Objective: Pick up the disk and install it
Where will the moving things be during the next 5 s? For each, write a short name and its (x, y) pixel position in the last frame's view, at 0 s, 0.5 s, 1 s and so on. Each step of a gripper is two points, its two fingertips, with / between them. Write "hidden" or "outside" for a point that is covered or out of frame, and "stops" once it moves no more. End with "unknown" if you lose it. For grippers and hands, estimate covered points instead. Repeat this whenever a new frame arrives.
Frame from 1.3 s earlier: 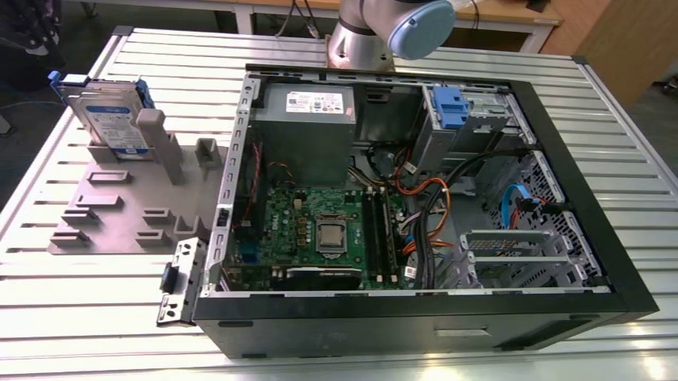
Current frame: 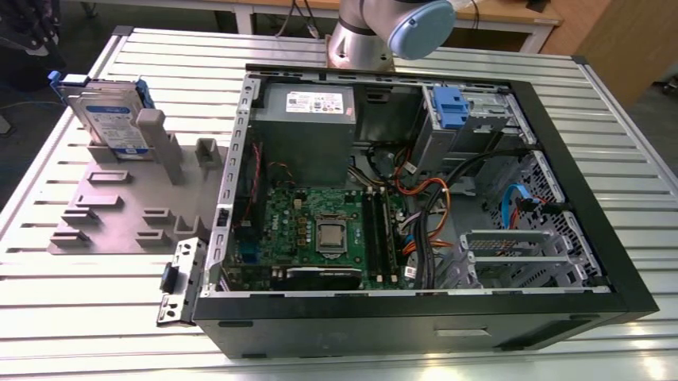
gripper: (58, 66)/(58, 66) (58, 66)/(58, 66) (58, 66)/(58, 66) (58, 66)/(58, 66) (58, 65)/(58, 66) (60, 64)/(57, 68) (61, 62)/(55, 70) (64, 59)/(52, 72) (65, 57)/(50, 74) (65, 58)/(51, 75) (69, 62)/(55, 79)

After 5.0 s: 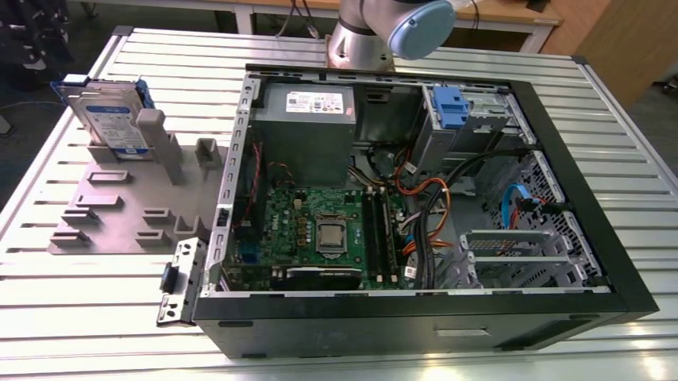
gripper: (69, 62)/(55, 79) (72, 66)/(59, 83) (74, 67)/(61, 84) (74, 67)/(61, 84) (74, 67)/(60, 84) (75, 65)/(59, 86) (75, 66)/(60, 87) (77, 68)/(62, 88) (79, 69)/(64, 89) stops

